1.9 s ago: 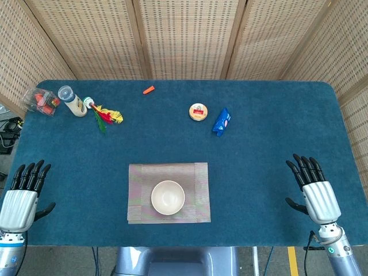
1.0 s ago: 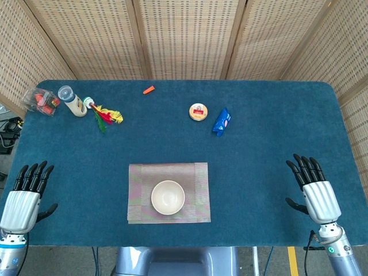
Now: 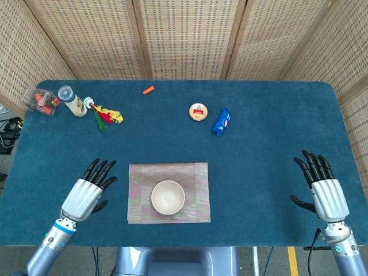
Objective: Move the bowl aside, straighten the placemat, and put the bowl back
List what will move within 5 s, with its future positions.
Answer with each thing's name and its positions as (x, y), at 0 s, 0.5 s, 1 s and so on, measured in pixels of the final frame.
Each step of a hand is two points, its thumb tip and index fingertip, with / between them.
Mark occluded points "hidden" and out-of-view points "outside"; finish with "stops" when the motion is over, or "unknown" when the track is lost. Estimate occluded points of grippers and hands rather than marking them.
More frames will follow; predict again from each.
cream bowl: (168, 197) (168, 197) (168, 197) (169, 197) (172, 193) (162, 189) (139, 176) (111, 163) (90, 155) (84, 154) (80, 159)
left robot hand: (107, 202)/(117, 178) (137, 208)/(148, 190) (148, 210)/(159, 193) (156, 210)/(167, 195) (156, 205)/(165, 194) (150, 198)/(157, 189) (130, 182)/(135, 174) (102, 168)/(106, 160) (81, 160)/(84, 151) (76, 172)/(79, 156) (64, 181)/(69, 155)
right robot hand: (291, 196)/(295, 159) (295, 195)/(301, 156) (296, 194)/(303, 156) (296, 194)/(304, 155) (297, 193)/(306, 155) (297, 193)/(306, 155) (296, 194)/(304, 155) (295, 195)/(301, 157) (293, 195)/(298, 158) stops

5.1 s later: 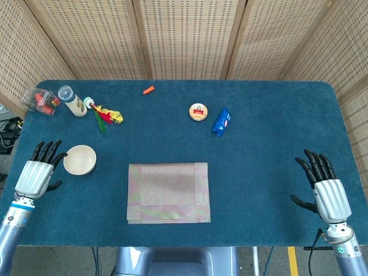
beige woven placemat: (168, 193) (168, 193) (168, 193) (168, 193) (168, 193) (170, 192) (171, 192) (170, 192) (169, 192) (168, 190) (168, 178)
left robot hand: (61, 182)/(67, 155) (84, 197)/(89, 177) (110, 210)/(115, 198) (125, 218)/(131, 208) (127, 219)/(132, 210) (133, 218)/(138, 210) (135, 217)/(140, 210) (135, 214)/(139, 208) (132, 199)/(136, 192) (133, 162)/(137, 155) (127, 122)/(131, 113)
right robot hand: (291, 196)/(296, 158) (291, 197)/(295, 159) (291, 196)/(297, 159) (293, 196)/(299, 158) (294, 195)/(301, 158) (294, 195)/(301, 157) (293, 196)/(301, 157) (293, 196)/(301, 158) (294, 196)/(301, 158) (297, 194)/(304, 156) (297, 192)/(302, 155)

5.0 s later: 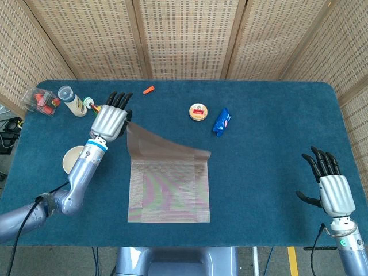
beige woven placemat: (168, 178) (165, 166) (165, 163) stops
left robot hand: (127, 122)/(131, 113) (118, 124)/(124, 96) (108, 136)/(113, 101) (76, 174)/(75, 139) (48, 199)/(39, 163) (43, 198)/(33, 162) stops
right robot hand: (297, 192)/(302, 155) (295, 192)/(300, 155) (292, 194)/(295, 157) (285, 199)/(285, 163) (265, 210)/(258, 176) (221, 224)/(206, 193) (213, 221)/(201, 191) (209, 222)/(198, 191) (204, 220)/(195, 190) (201, 213)/(194, 186) (200, 208)/(193, 189)

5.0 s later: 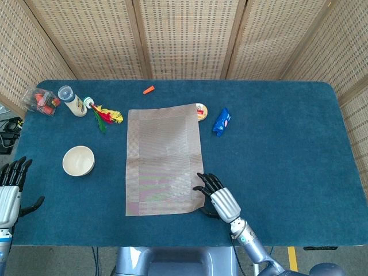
beige woven placemat: (164, 161) (164, 161) (164, 161) (165, 161) (169, 164) (181, 170) (189, 168) (194, 163) (202, 161) stops
left robot hand: (43, 197)/(32, 160) (43, 197)/(31, 160) (43, 197)/(32, 160) (43, 197)/(32, 160) (43, 197)/(32, 160) (44, 197)/(33, 161) (44, 197)/(33, 161) (42, 195)/(31, 159) (42, 195)/(32, 159) (45, 196)/(35, 159) (62, 190)/(57, 152)
right robot hand: (200, 208)/(193, 189) (198, 204)/(197, 195) (199, 202)/(198, 197) (202, 204)/(201, 199) (211, 204)/(209, 199) (235, 198)/(233, 192) (250, 181)/(248, 176) (254, 153)/(251, 148) (266, 141)/(264, 131) (278, 158)/(282, 123) (286, 180)/(298, 142)

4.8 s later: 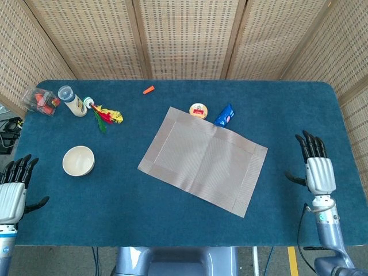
beige woven placemat: (202, 162) (202, 162) (202, 162) (202, 162) (202, 162) (202, 162) (203, 162) (203, 162) (203, 162) (200, 164) (193, 170)
left robot hand: (48, 197)/(38, 159) (77, 183)/(78, 144) (101, 175)/(110, 138) (116, 171)/(128, 137) (130, 169)/(143, 140) (139, 168)/(153, 143) (142, 167)/(155, 145) (146, 165)/(158, 147) (150, 163)/(156, 152) (146, 166)/(150, 158) (141, 182)/(146, 174)
right robot hand: (286, 173)/(296, 136) (286, 188)/(301, 150) (286, 194)/(304, 155) (286, 194)/(304, 155) (284, 195)/(300, 156) (282, 195)/(297, 157) (283, 194)/(299, 156) (283, 194)/(300, 156) (282, 195)/(298, 156) (280, 197)/(295, 157) (278, 199)/(292, 159)

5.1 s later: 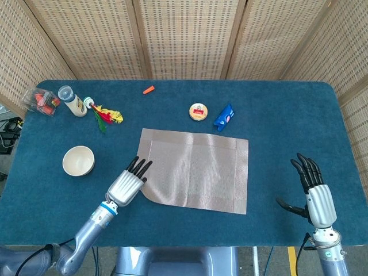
cream bowl: (78, 160) (78, 160) (78, 160) (78, 160) (78, 160) (78, 160) (78, 160) (80, 159) (82, 158) (85, 157) (95, 152)
beige woven placemat: (191, 171) (187, 177) (182, 180) stops
left robot hand: (140, 187)/(145, 179) (138, 201)/(143, 193) (133, 208)/(139, 200) (119, 207)/(137, 182) (85, 194)/(93, 169) (58, 183)/(60, 166) (65, 179)/(68, 163) (71, 175)/(73, 165) (74, 173)/(76, 168) (76, 171)/(77, 166) (85, 168)/(87, 163)
right robot hand: (277, 200)/(292, 160) (276, 200)/(290, 161) (275, 201)/(289, 162) (274, 201)/(288, 163) (273, 204)/(285, 165) (270, 206)/(280, 167) (270, 206)/(280, 167) (270, 206)/(280, 167) stops

